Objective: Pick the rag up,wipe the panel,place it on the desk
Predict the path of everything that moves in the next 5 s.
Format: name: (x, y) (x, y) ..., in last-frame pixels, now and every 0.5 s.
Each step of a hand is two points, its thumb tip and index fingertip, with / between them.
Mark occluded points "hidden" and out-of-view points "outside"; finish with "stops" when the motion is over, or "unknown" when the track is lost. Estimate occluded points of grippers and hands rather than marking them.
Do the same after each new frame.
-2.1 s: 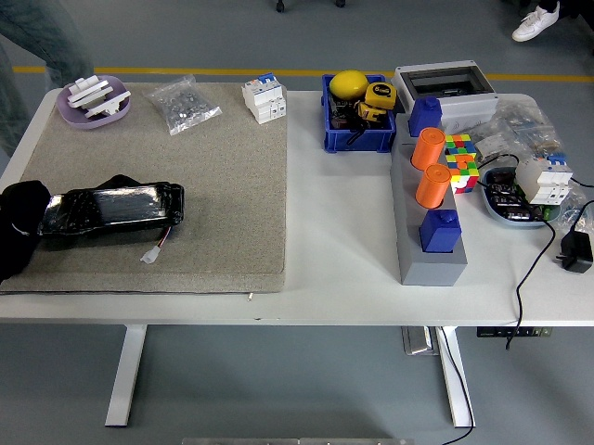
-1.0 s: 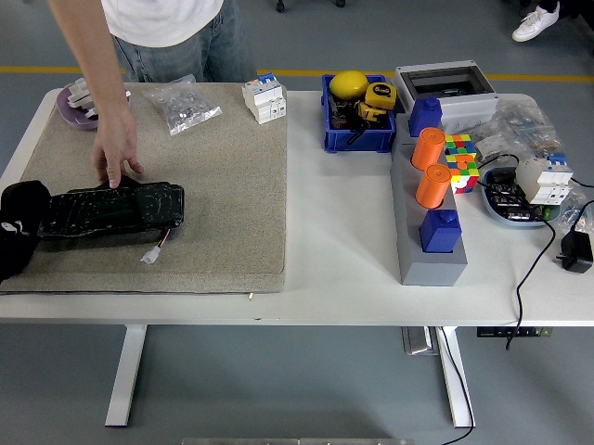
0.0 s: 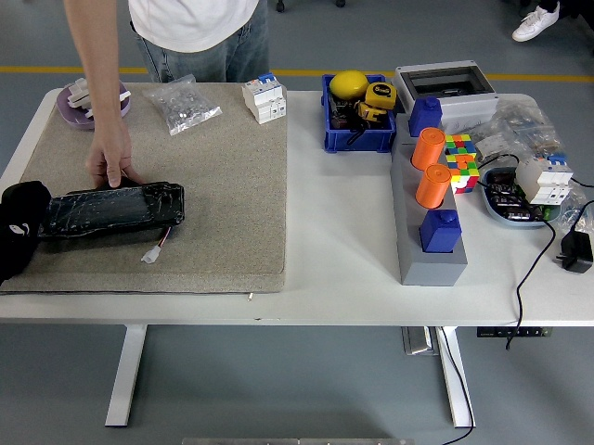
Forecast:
black rag: (13, 230) (13, 230) (9, 224) (10, 214) (23, 208) (41, 211) (72, 212) (105, 212) (137, 212) (153, 211) (132, 210)
white robot hand: outside outside outside outside (17, 204)/(39, 184) (30, 207)/(53, 187) (62, 207)/(86, 188) (98, 208)/(122, 189) (132, 209)/(156, 191) (150, 208)/(174, 189) (128, 208)/(151, 188)

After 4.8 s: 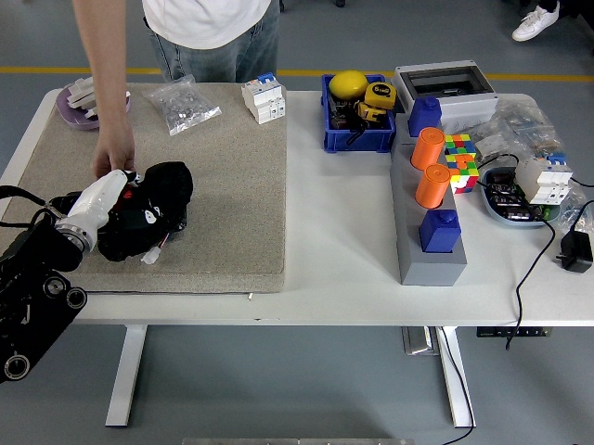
black rag: (146, 210) (110, 210) (66, 214) (34, 218) (43, 217) (90, 210) (131, 210) (151, 210) (127, 209) (82, 213) (43, 220)
white robot hand: (142, 208)/(166, 188) (107, 210)/(129, 187) (62, 213)/(83, 190) (31, 216)/(50, 193) (40, 214)/(60, 192) (86, 209)/(109, 188) (128, 209)/(152, 188) (148, 209)/(172, 189) (124, 209)/(147, 188) (78, 212)/(100, 189) (40, 218)/(60, 195)

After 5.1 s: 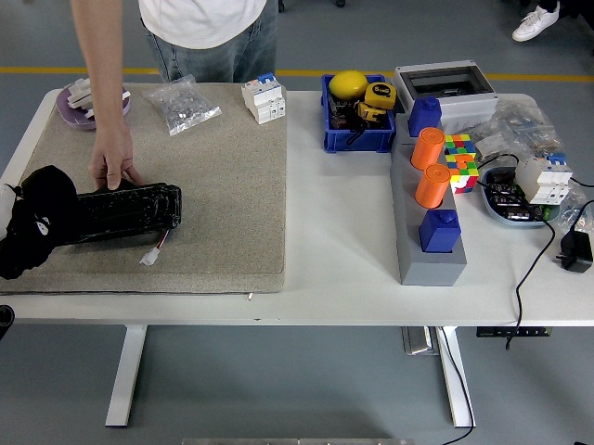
black rag: (35, 222) (29, 222) (79, 211) (123, 210) (149, 210) (145, 209) (117, 210) (79, 213) (41, 217) (12, 222) (0, 217)
white robot hand: (32, 220)/(52, 197) (27, 221)/(46, 197) (75, 210)/(97, 188) (120, 210)/(143, 187) (146, 210)/(170, 188) (142, 209)/(165, 186) (114, 210)/(136, 187) (75, 212)/(94, 189) (38, 216)/(56, 192) (11, 220)/(29, 197) outside
human hand: (112, 188)/(143, 184) (114, 188)/(144, 184) (115, 188)/(145, 184) (116, 188)/(145, 184) (116, 188)/(145, 184) (115, 187)/(144, 184) (114, 187)/(144, 185) (112, 188)/(144, 185) (110, 189)/(143, 184) (116, 176)/(145, 175) (122, 120)/(140, 133)

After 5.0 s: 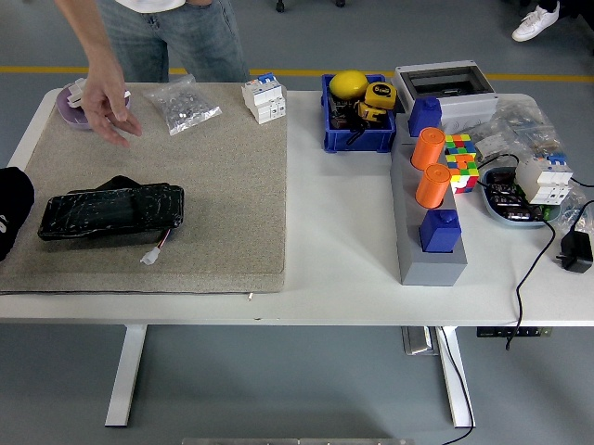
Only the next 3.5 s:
black rag: (0, 217) (9, 226) (13, 228) (16, 223) stops
robot's left hand: outside (0, 225) (9, 224) (12, 217) (9, 210) outside outside outside

